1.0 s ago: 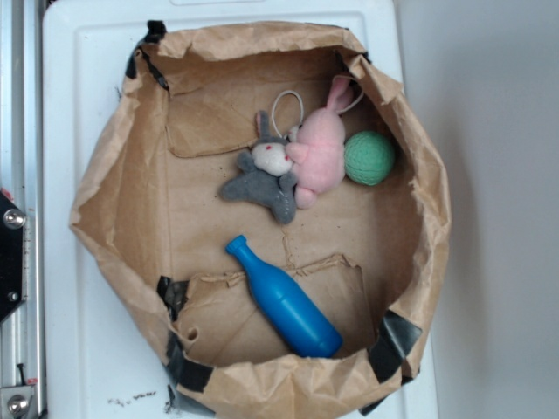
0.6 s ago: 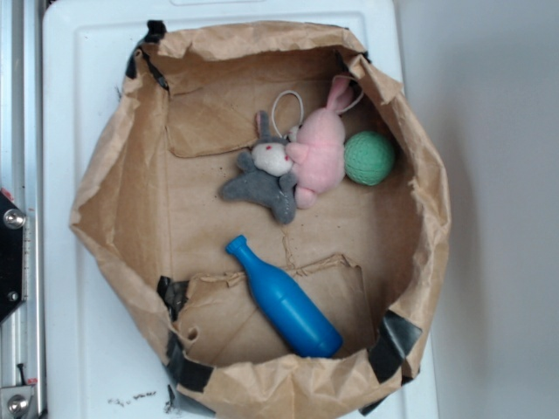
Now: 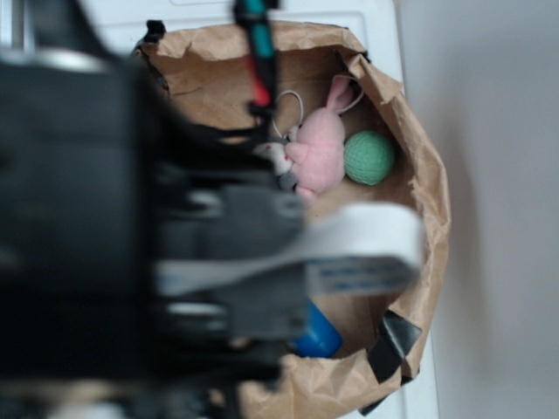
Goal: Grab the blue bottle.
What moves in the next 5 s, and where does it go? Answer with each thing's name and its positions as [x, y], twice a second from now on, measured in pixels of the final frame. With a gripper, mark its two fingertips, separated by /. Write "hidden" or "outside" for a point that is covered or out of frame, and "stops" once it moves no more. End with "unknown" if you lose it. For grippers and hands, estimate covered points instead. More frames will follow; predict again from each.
blue plastic bottle: [290, 304] [290, 304] [290, 304] [290, 304] [290, 304] [290, 304] [290, 304] [299, 299] [300, 295] [259, 261] [281, 208]
black robot gripper: [205, 214]/[188, 336] [223, 162]/[174, 279] [232, 129]/[164, 243] [256, 160]/[218, 259] [273, 237]/[245, 327] [299, 256]/[261, 337] [302, 266]/[266, 336] [301, 273]/[277, 319] [298, 272]/[278, 312] [258, 237]/[238, 280] [273, 184]/[265, 232]

